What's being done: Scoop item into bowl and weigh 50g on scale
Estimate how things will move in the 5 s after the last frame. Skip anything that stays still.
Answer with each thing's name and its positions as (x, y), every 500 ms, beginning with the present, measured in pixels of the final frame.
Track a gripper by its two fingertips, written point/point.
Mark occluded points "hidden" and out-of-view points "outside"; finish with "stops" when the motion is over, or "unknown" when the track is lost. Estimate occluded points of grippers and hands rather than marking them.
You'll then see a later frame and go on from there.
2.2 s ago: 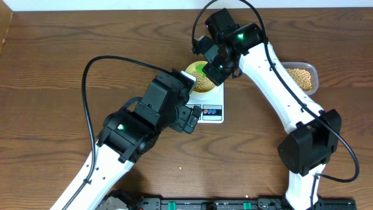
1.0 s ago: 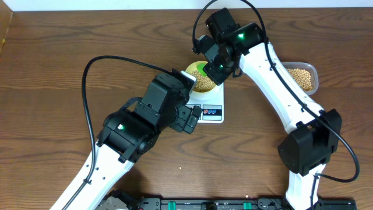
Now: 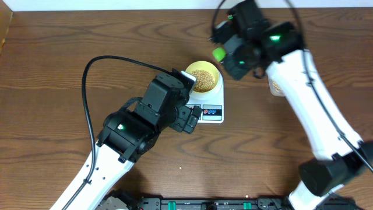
green plastic scoop: (222, 56) (288, 47) (302, 49) hidden hidden hidden hidden (295, 87) stops
robot's right gripper: (234, 62)/(234, 62) (294, 60)/(294, 60) (307, 63)/(307, 63) (308, 74)/(308, 74) (302, 85)/(302, 85) (296, 89)/(296, 89) (285, 94)/(301, 95) (286, 77)/(319, 78) (308, 120)/(352, 122) (297, 120)/(334, 124) (282, 115)/(314, 118)

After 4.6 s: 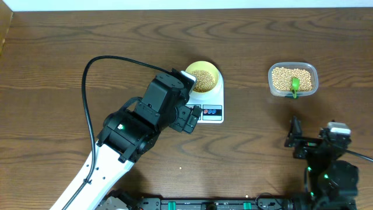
robot's left gripper: (168, 92)/(197, 108) (168, 91)/(197, 108) (168, 91)/(197, 108) (168, 91)/(197, 108) (168, 92)/(197, 108) (148, 79)/(182, 95) (87, 99)/(128, 102) (99, 109)/(133, 110) (112, 115)/(142, 119) (116, 116)/(146, 120) (116, 116)/(146, 120)
robot's right gripper: (294, 117)/(329, 121) (278, 117)/(310, 117) (274, 119)/(305, 118) (272, 122)/(302, 121) stops

